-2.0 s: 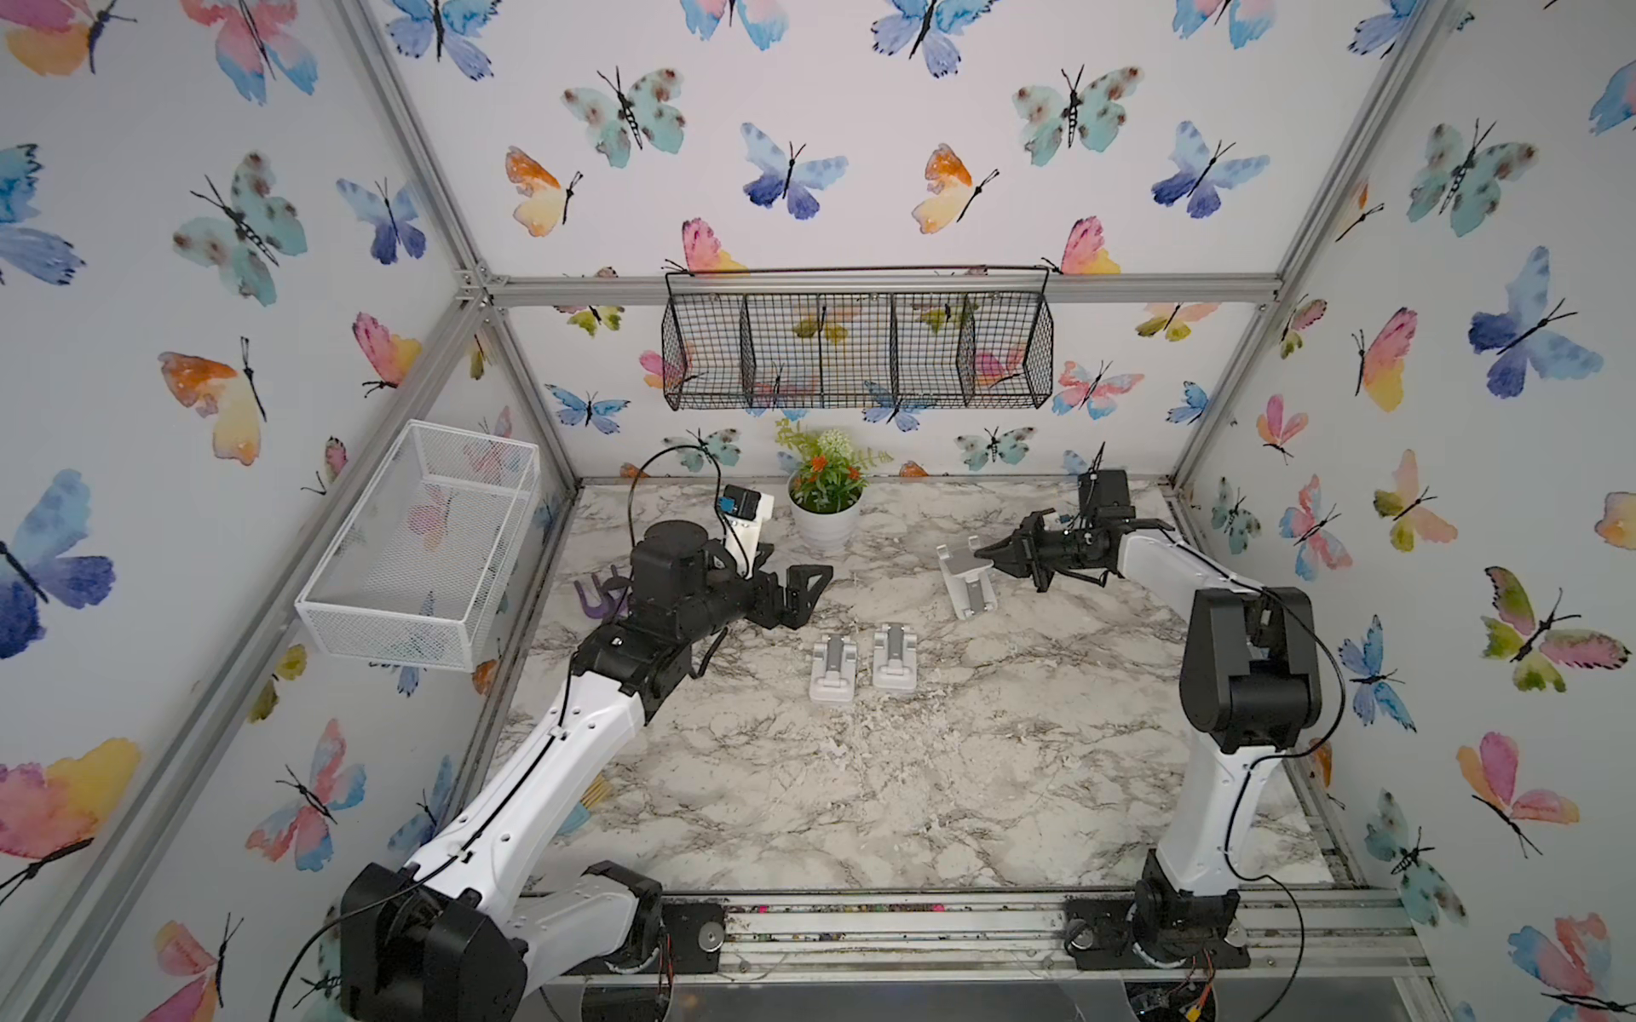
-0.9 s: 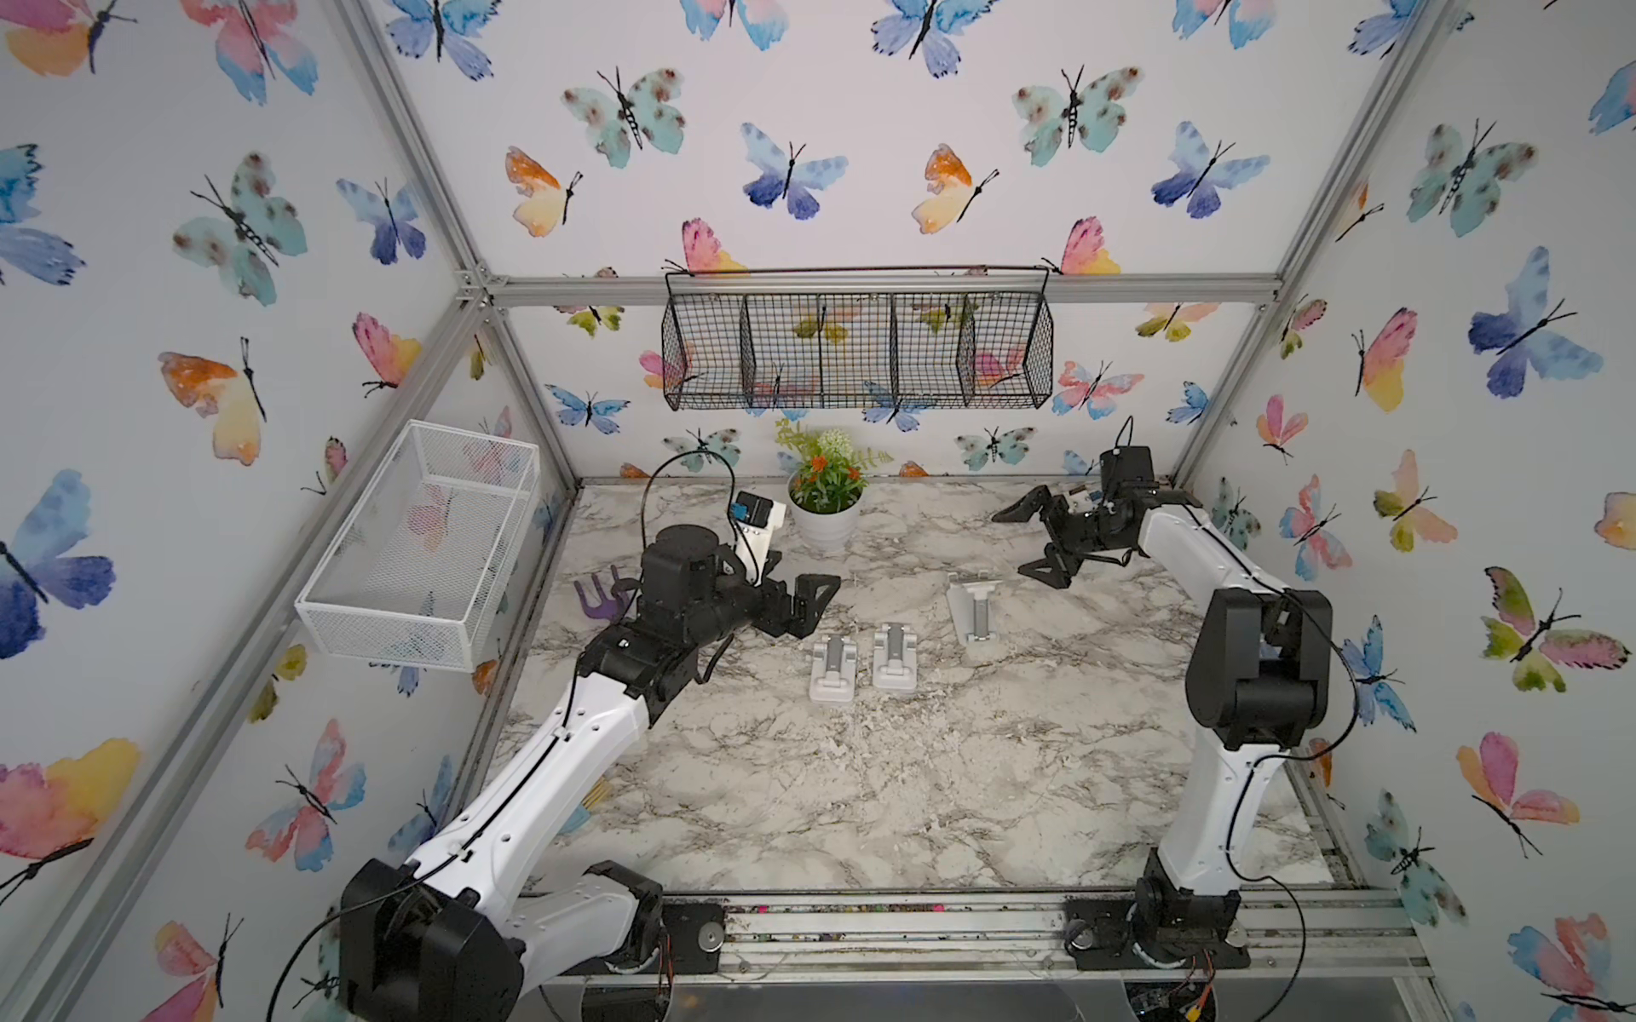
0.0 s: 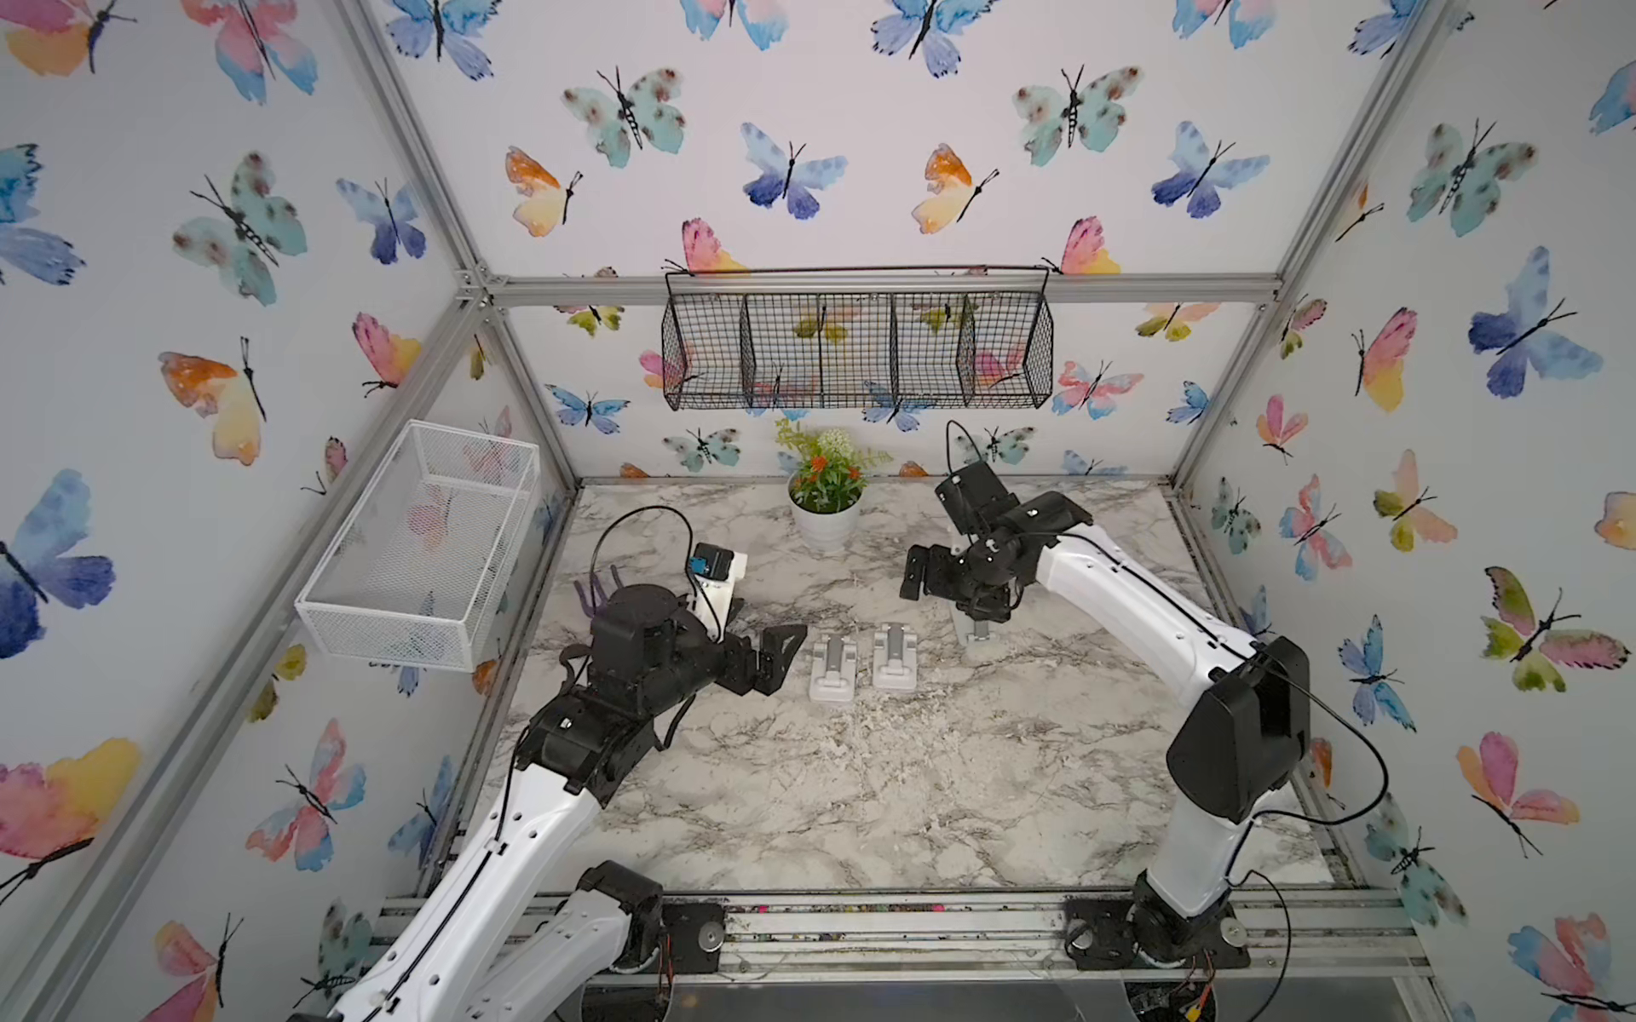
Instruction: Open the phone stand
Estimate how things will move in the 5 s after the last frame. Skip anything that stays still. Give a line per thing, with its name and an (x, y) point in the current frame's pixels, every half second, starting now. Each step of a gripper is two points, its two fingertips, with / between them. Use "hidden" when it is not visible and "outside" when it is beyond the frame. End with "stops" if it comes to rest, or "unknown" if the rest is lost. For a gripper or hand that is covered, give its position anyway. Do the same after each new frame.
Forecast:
white folding phone stand: (895, 659) (895, 659) (895, 659) (895, 659) (895, 659) (895, 659) (892, 648) (887, 618) (884, 600) (882, 594) (881, 586)
robot's left gripper: (745, 605)/(806, 631) (738, 616)/(800, 642) (744, 621)/(806, 650) (746, 625)/(807, 654) (745, 625)/(807, 655) (745, 625)/(807, 655) (745, 626)/(806, 656) (764, 614)/(823, 643) (780, 620)/(836, 646) (809, 597)/(862, 619) (814, 575)/(868, 595)
robot's right gripper: (901, 595)/(964, 612) (865, 665)/(929, 675) (859, 668)/(921, 677) (866, 668)/(920, 675) (867, 671)/(918, 677) (871, 676)/(919, 680) (874, 672)/(916, 675) (863, 629)/(905, 637) (870, 584)/(902, 612) (858, 586)/(876, 626) (854, 575)/(868, 618)

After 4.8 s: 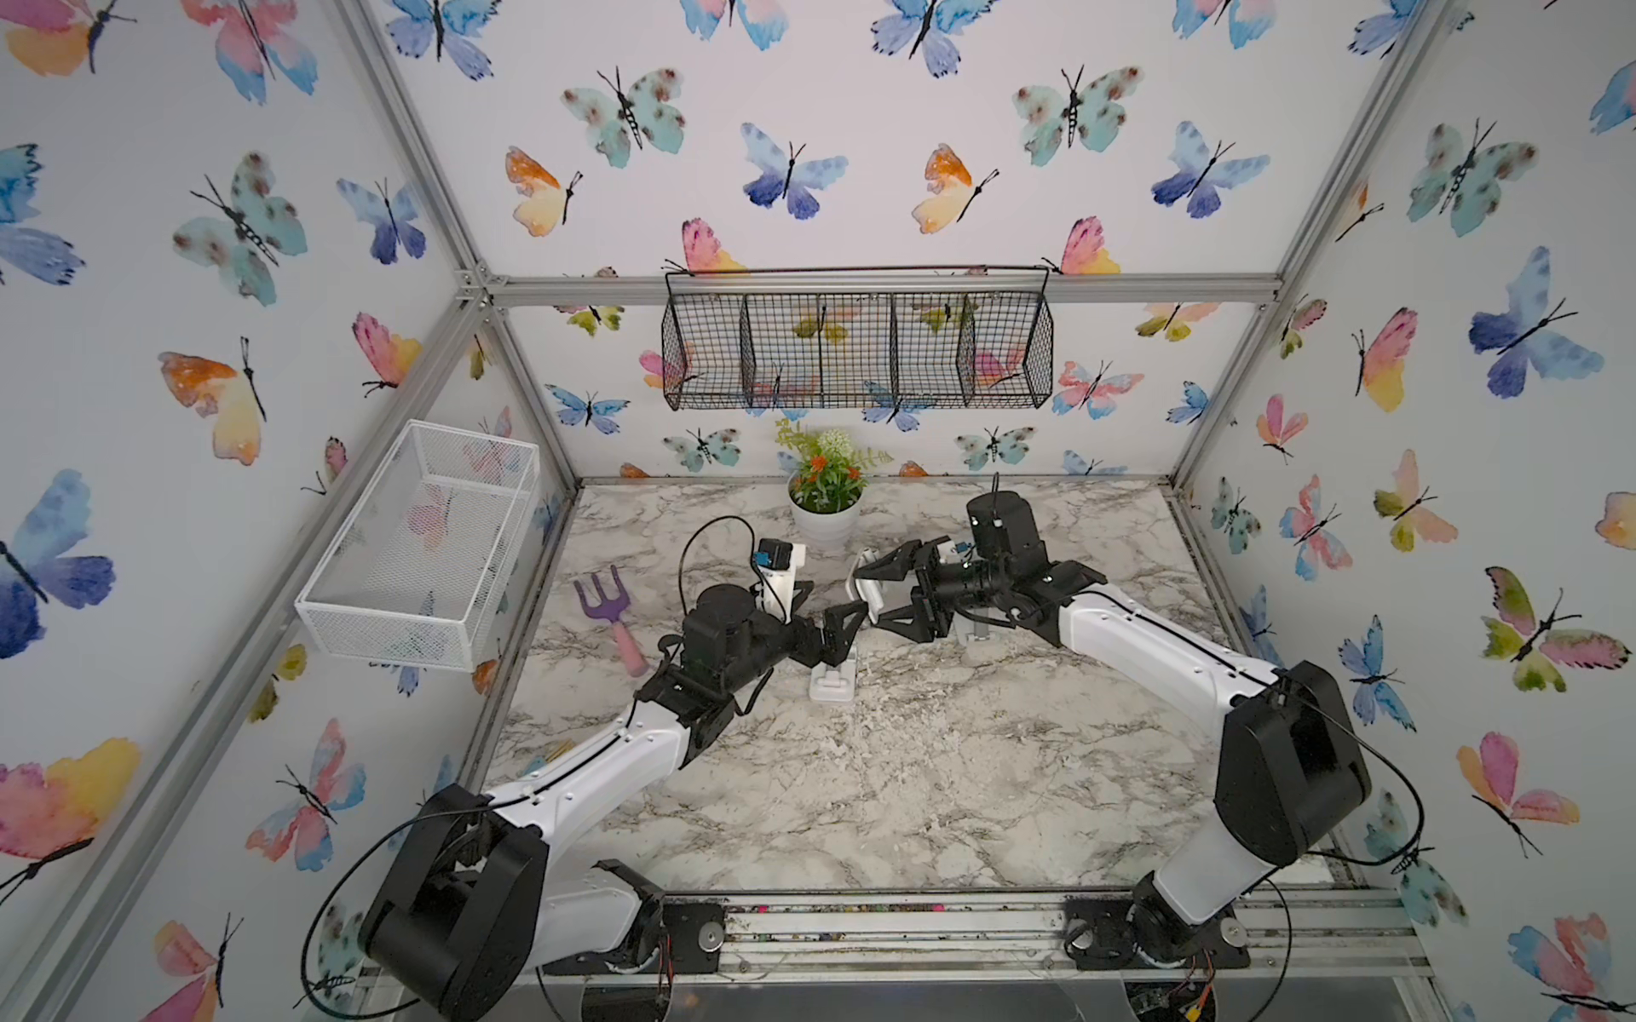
white folding phone stand: (879, 588) (884, 583) (890, 579) (889, 569) (882, 549) (877, 544) (877, 544) (872, 540) (800, 552) (817, 567) (838, 606)
robot's left gripper: (814, 586)/(867, 607) (815, 574)/(869, 594) (814, 575)/(868, 594) (817, 575)/(871, 595) (840, 558)/(869, 569) (854, 563)/(859, 564) (849, 560)/(854, 562) (840, 553)/(845, 555) (768, 561)/(773, 562) (786, 581)/(791, 582) (796, 606)/(801, 609)
robot's right gripper: (855, 577)/(870, 619) (861, 574)/(873, 618) (871, 571)/(880, 615) (866, 561)/(875, 605) (863, 541)/(874, 583) (857, 539)/(867, 579) (858, 539)/(868, 580) (875, 535)/(884, 578) (921, 528)/(921, 539) (901, 501)/(917, 522) (865, 570)/(890, 577)

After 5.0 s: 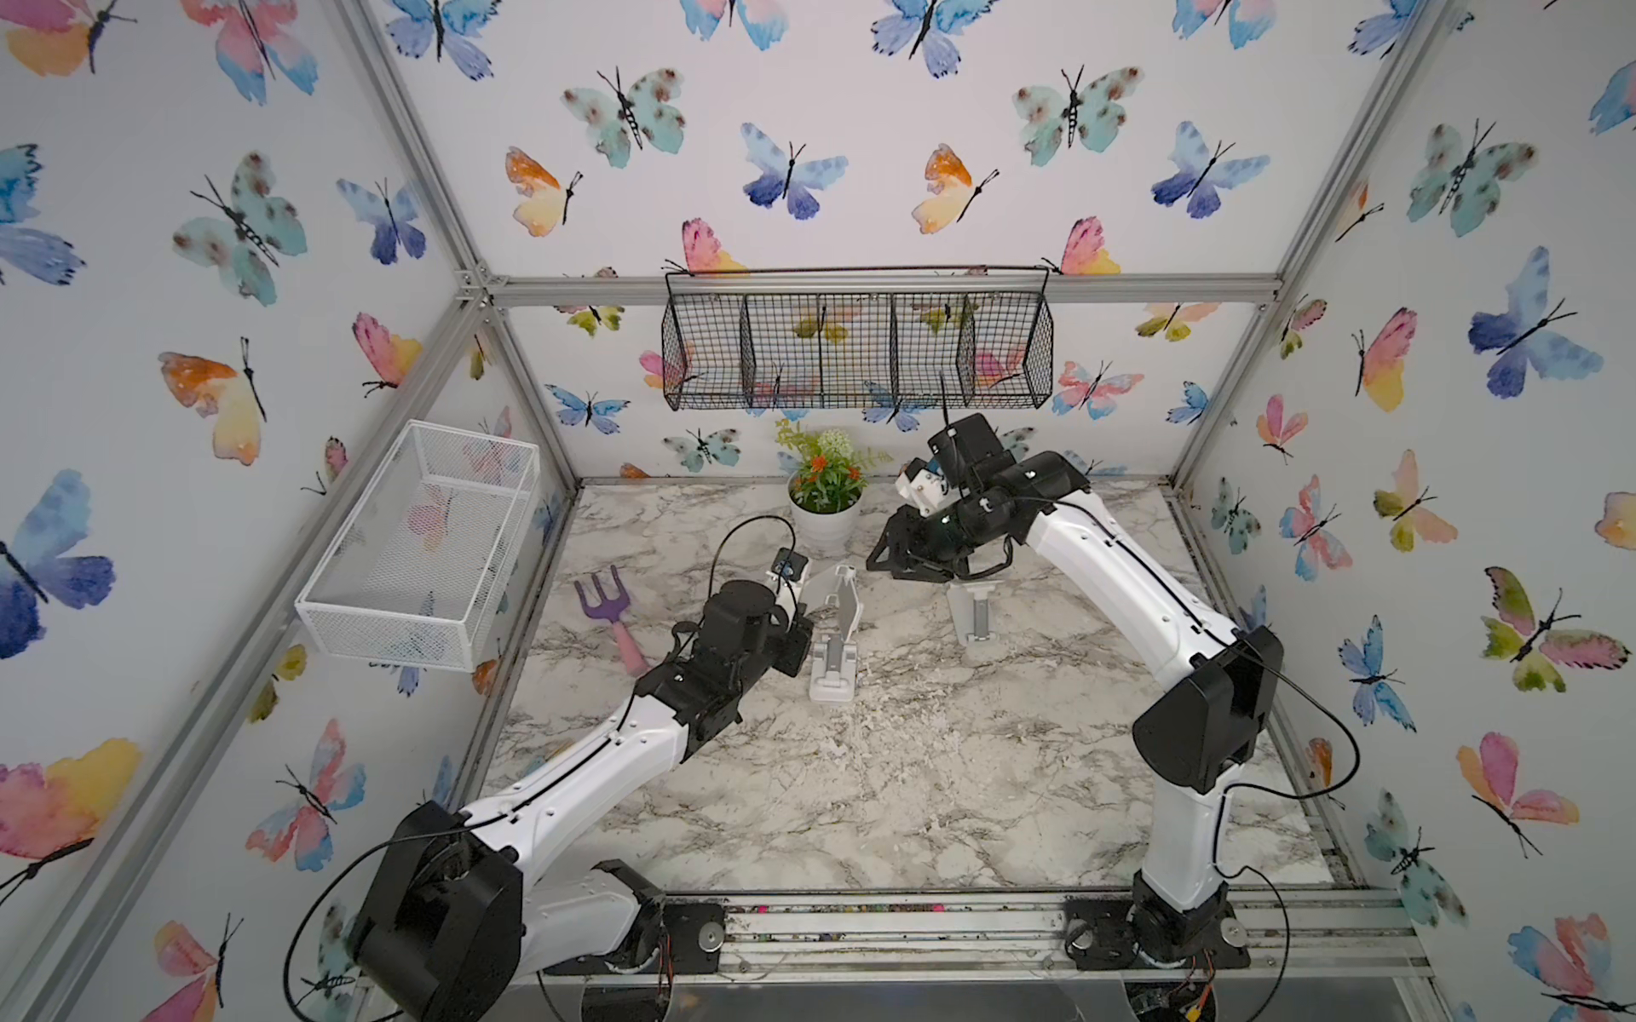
white folding phone stand: (838, 606) (838, 616) (840, 617) (842, 617) (843, 614) (839, 604) (836, 634) (842, 663) (866, 645) stops
robot's left gripper: (796, 604)/(801, 607) (792, 608)/(797, 611) (796, 612)/(801, 614) (799, 615)/(804, 618) (799, 612)/(804, 615) (788, 589)/(793, 591) (772, 564)/(776, 566) (708, 546)/(710, 547) (755, 606)/(790, 629) (807, 625)/(823, 643) (816, 626)/(829, 642)
robot's right gripper: (869, 565)/(893, 574) (858, 586)/(882, 592) (848, 584)/(869, 589) (844, 605)/(861, 608) (848, 604)/(851, 604) (848, 599)/(850, 599) (837, 603)/(840, 603) (846, 662)/(848, 661) (883, 630)/(885, 630) (873, 643)/(875, 643) (872, 644)/(874, 644)

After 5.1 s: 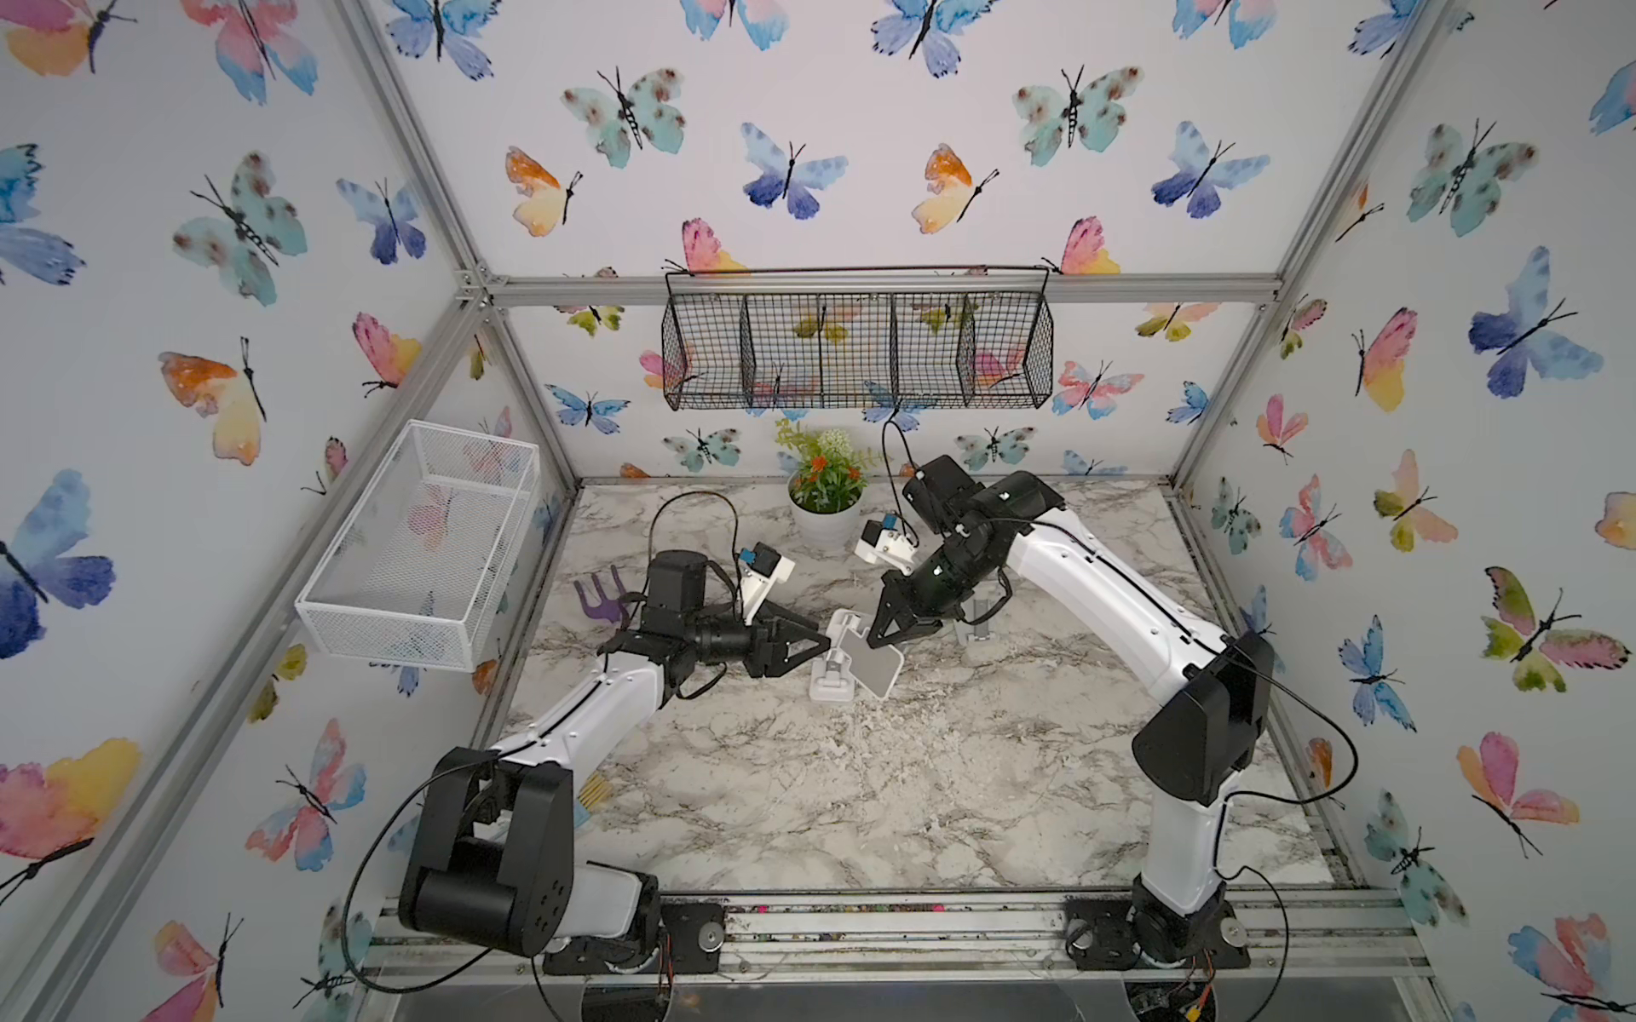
white folding phone stand: (864, 654) (860, 653) (856, 651) (854, 645) (900, 600) (993, 547) (1045, 562) (1024, 600) (1021, 616) stops
robot's left gripper: (817, 627)/(830, 642) (831, 624)/(832, 626) (833, 622)/(834, 624) (831, 614)/(833, 615) (746, 550)/(800, 564) (752, 598)/(815, 614) (748, 605)/(812, 622) (757, 611)/(819, 632) (758, 614)/(820, 636) (758, 617)/(820, 639) (751, 634)/(813, 653)
robot's right gripper: (871, 644)/(873, 644) (862, 646)/(864, 646) (855, 646)/(857, 645) (851, 641)/(853, 640) (908, 580)/(910, 580) (1012, 509)/(1014, 511) (1046, 548)/(1046, 550) (1034, 581)/(1034, 583) (1036, 576)/(1039, 589) (1063, 530)/(1093, 575) (982, 551)/(1037, 581)

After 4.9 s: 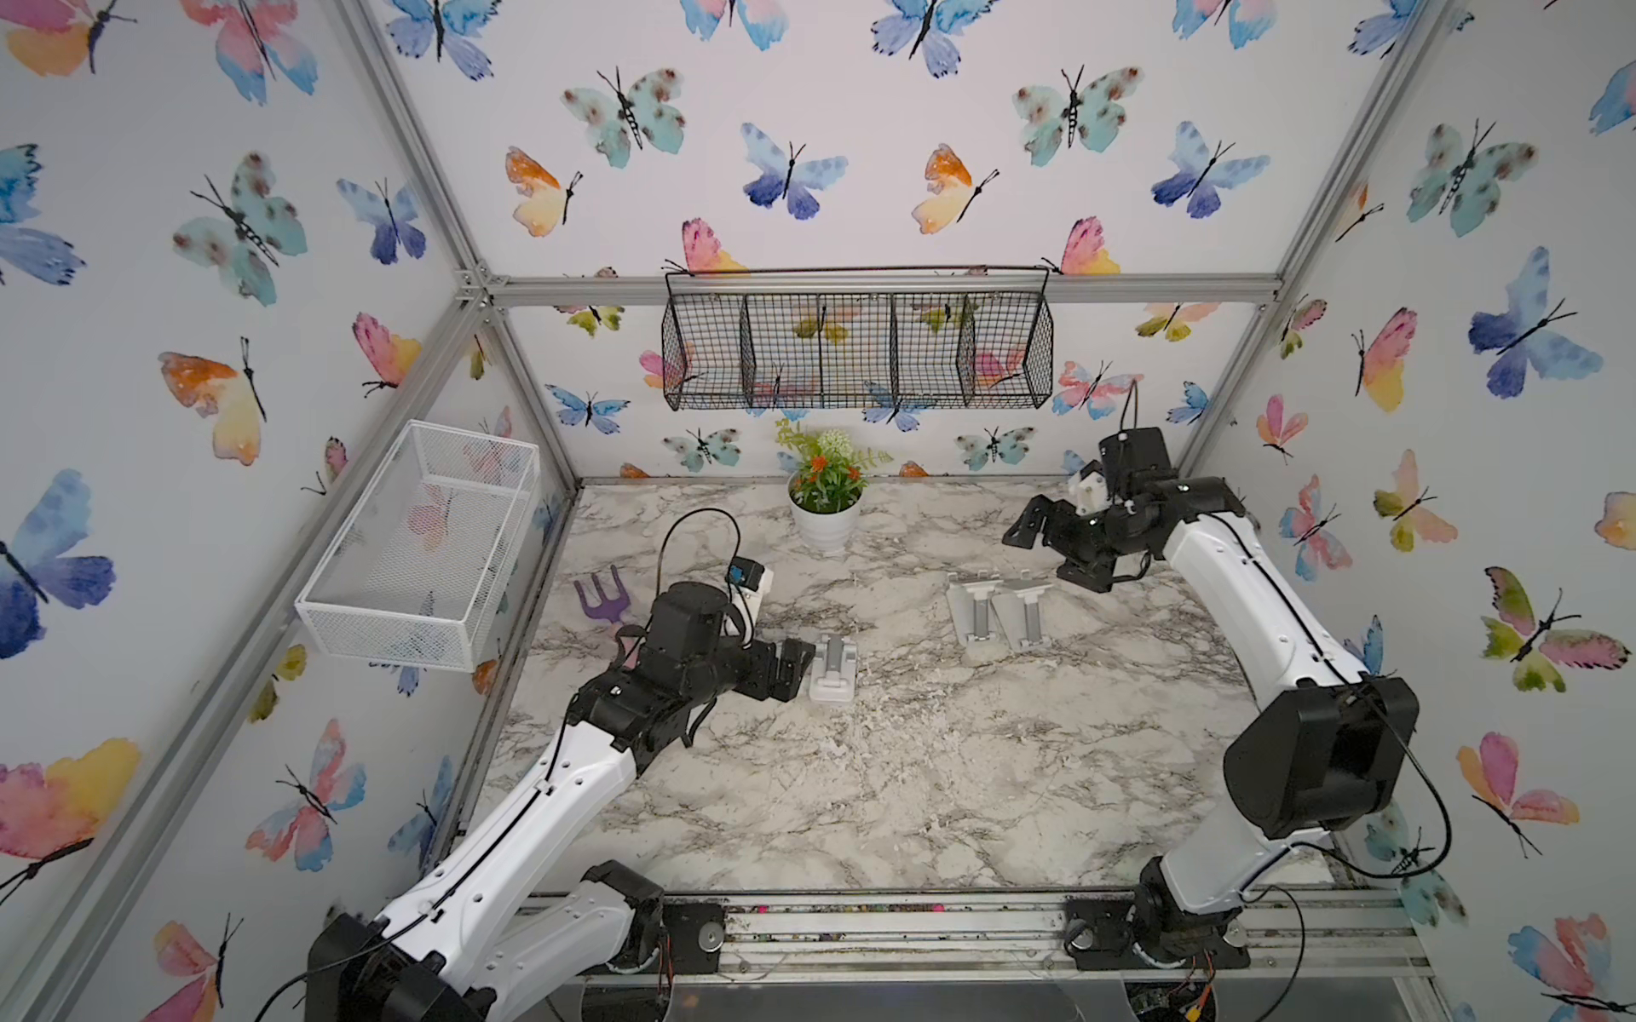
white folding phone stand: (833, 669) (833, 669) (833, 669) (833, 669) (833, 669) (833, 669) (845, 648) (861, 618) (876, 592) (886, 587) (895, 584)
robot's left gripper: (752, 631)/(814, 652) (733, 641)/(799, 655) (675, 640)/(751, 649) (670, 647)/(746, 656) (670, 646)/(746, 656) (672, 645)/(748, 654) (699, 642)/(770, 655) (769, 632)/(830, 652) (816, 607)/(873, 628) (821, 590)/(879, 611) (821, 587)/(879, 607)
robot's right gripper: (1007, 539)/(1058, 573) (878, 593)/(942, 608) (830, 664)/(895, 673) (810, 672)/(873, 680) (808, 681)/(869, 686) (820, 682)/(862, 683) (828, 672)/(871, 673) (846, 606)/(881, 627) (852, 580)/(872, 615) (873, 577)/(885, 617) (877, 575)/(888, 615)

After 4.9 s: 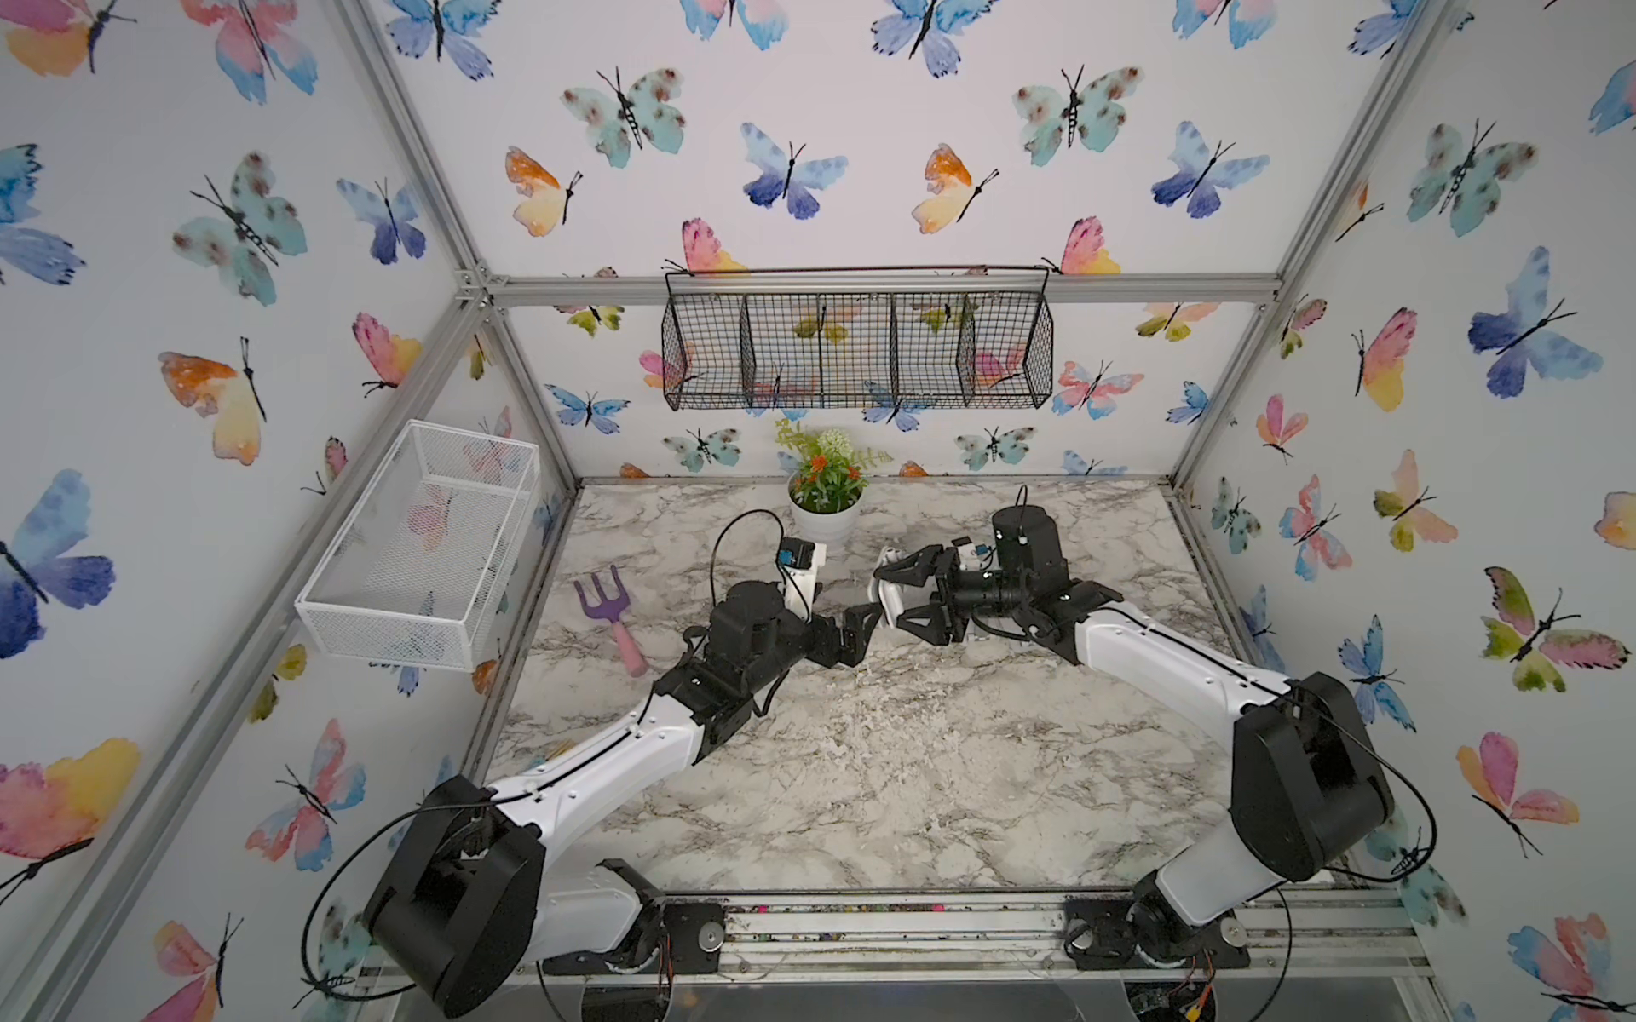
white folding phone stand: (895, 585) (900, 580) (902, 567) (900, 560) (896, 557) (892, 555) (887, 560) (867, 566) (850, 572) (846, 583) (839, 586)
robot's left gripper: (820, 587)/(878, 607) (831, 583)/(885, 602) (869, 577)/(896, 589) (883, 579)/(890, 582) (870, 572)/(877, 575) (855, 562)/(860, 564) (850, 562)/(855, 565) (833, 573)/(838, 576) (816, 589)/(821, 591) stops
robot's right gripper: (877, 575)/(888, 615) (881, 571)/(891, 612) (883, 556)/(890, 597) (883, 550)/(891, 591) (880, 548)/(889, 589) (883, 548)/(890, 591) (890, 556)/(897, 600) (876, 564)/(883, 607) (861, 570)/(869, 610) (847, 557)/(858, 608) (849, 551)/(865, 603)

